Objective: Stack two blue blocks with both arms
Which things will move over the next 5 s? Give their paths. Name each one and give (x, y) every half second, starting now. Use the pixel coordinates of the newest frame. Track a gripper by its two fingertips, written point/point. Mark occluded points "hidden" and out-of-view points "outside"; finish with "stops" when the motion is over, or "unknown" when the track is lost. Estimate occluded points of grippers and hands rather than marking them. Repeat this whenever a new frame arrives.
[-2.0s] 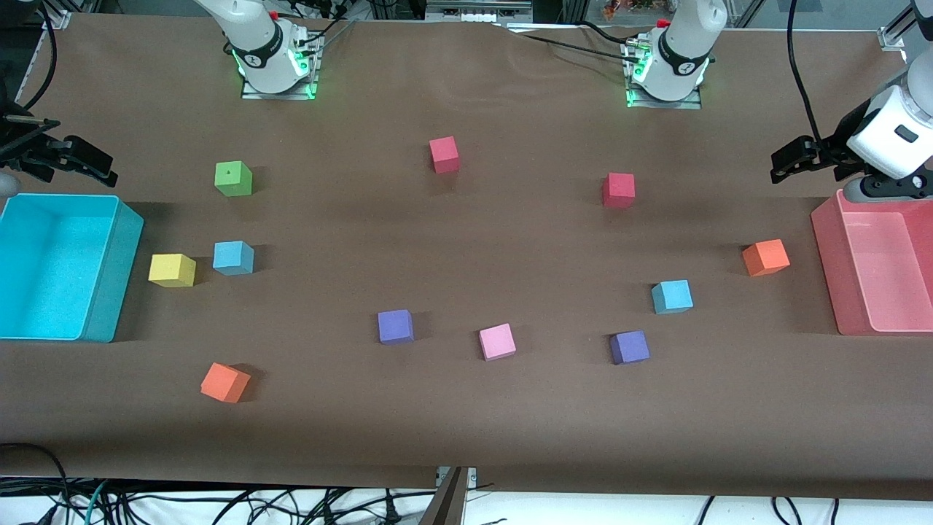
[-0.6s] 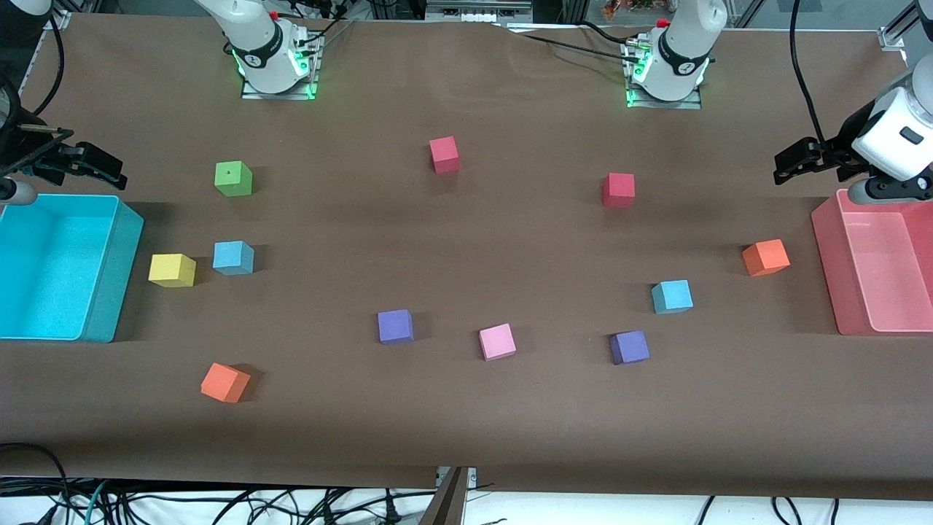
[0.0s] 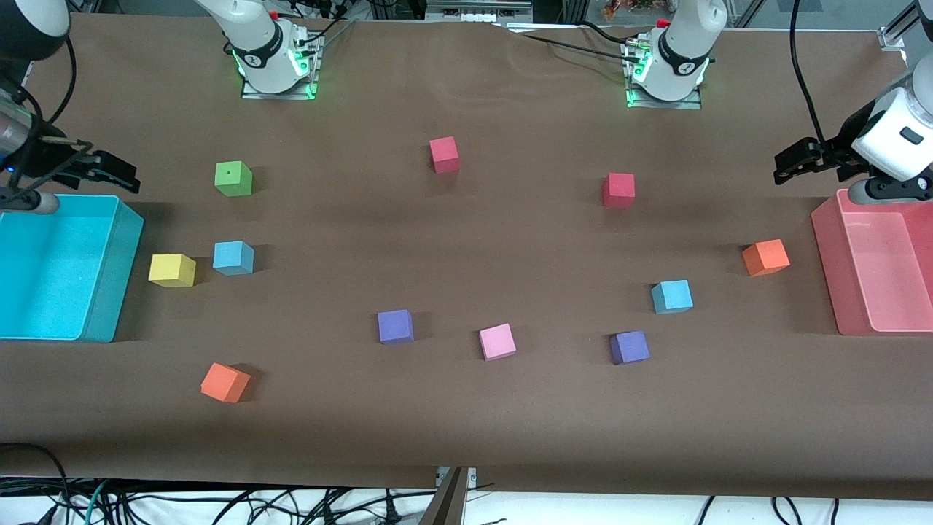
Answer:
light blue block: (233, 258) (233, 258) (233, 258) (233, 258) (233, 258) (232, 258) (227, 261) (211, 250) (253, 234) (374, 240) (437, 250)
robot's right gripper: (81, 185)/(135, 188) (136, 227)/(183, 230) (189, 253)/(229, 255) (206, 254)/(244, 255) (209, 255)/(246, 254) (218, 261)/(246, 259) (218, 266)/(242, 264) (181, 251)/(209, 249) (237, 232)/(266, 234) (369, 240)/(396, 241) (441, 246)/(466, 247)

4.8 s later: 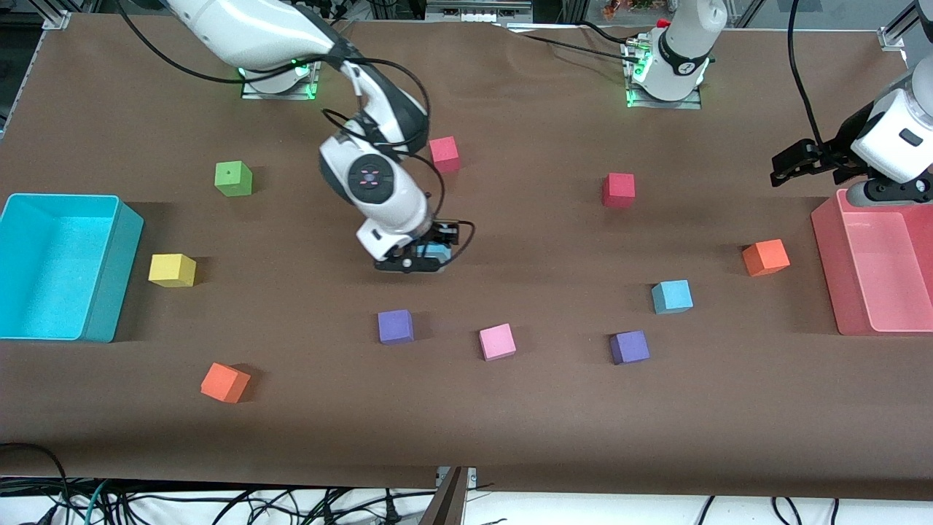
light blue block: (433, 249) (444, 252) (455, 254) (466, 257) stops
robot's left gripper: (774, 181)/(832, 178) (766, 205)/(823, 203) (744, 225)/(799, 223) (724, 246)/(776, 245) (709, 258)/(758, 257) (675, 282)/(717, 281) (653, 295)/(692, 294) (653, 298)/(692, 297) (654, 300)/(689, 299) (666, 302)/(688, 304) (661, 280)/(686, 284)
robot's right gripper: (421, 245)/(447, 245) (452, 249)/(476, 251) (455, 254)/(479, 255) (453, 256)/(481, 257) (451, 256)/(488, 257) (451, 255)/(491, 255) (429, 241)/(472, 235) (422, 233)/(460, 214) (423, 239)/(453, 214) (416, 249)/(440, 220) (428, 249)/(449, 217)

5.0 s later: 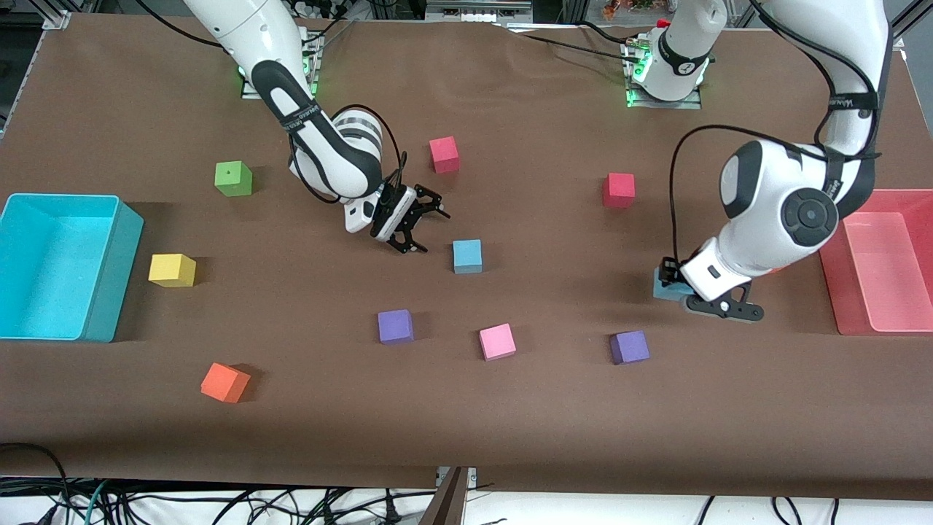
light blue block: (672, 283) (582, 259) (502, 254) hidden hidden hidden hidden hidden hidden (466, 244) (466, 244)
robot's left gripper: (663, 282)/(688, 286) (568, 248)/(595, 248) (496, 258)/(522, 255) (467, 261)/(491, 257) (464, 258)/(488, 254) (459, 252)/(482, 248) (459, 251)/(481, 247) (456, 248)/(479, 244) (446, 251)/(486, 243) (497, 266)/(541, 254) (592, 227)/(641, 218)
robot's right gripper: (427, 248)/(448, 217) (437, 255)/(456, 223) (442, 262)/(459, 230) (442, 262)/(460, 230) (442, 262)/(459, 230) (442, 262)/(459, 230) (442, 262)/(459, 230) (442, 262)/(459, 230) (442, 262)/(459, 230) (441, 263)/(458, 230) (428, 248)/(446, 215)

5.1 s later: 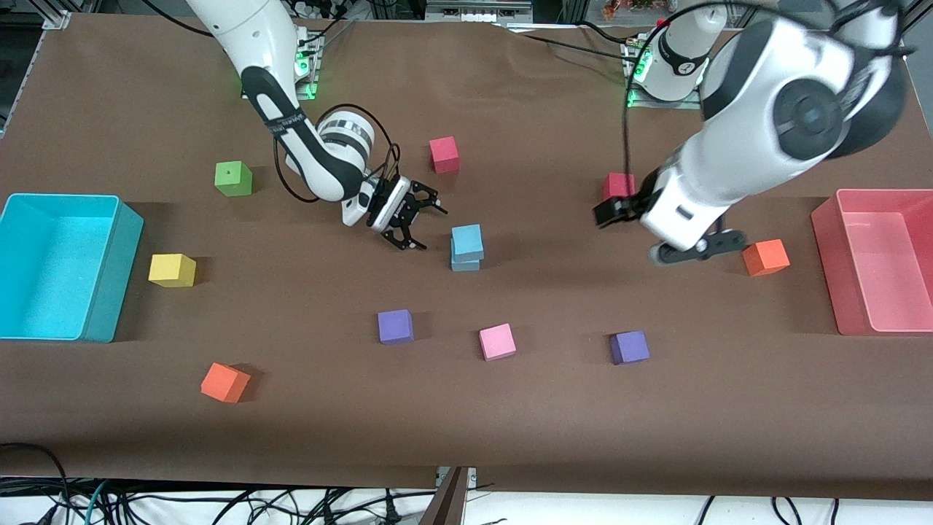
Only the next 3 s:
robot's left gripper: (603, 220)/(653, 212) (705, 187)/(762, 188) (746, 173)/(807, 178) (756, 172)/(816, 176) (769, 169)/(831, 172) (774, 168)/(836, 170) (777, 166)/(839, 168)
robot's right gripper: (426, 245)/(445, 213) (418, 232)/(440, 202) (418, 218)/(434, 190) (362, 207)/(377, 185) (249, 193)/(284, 180) (115, 201)/(168, 203) (28, 160)/(86, 167)

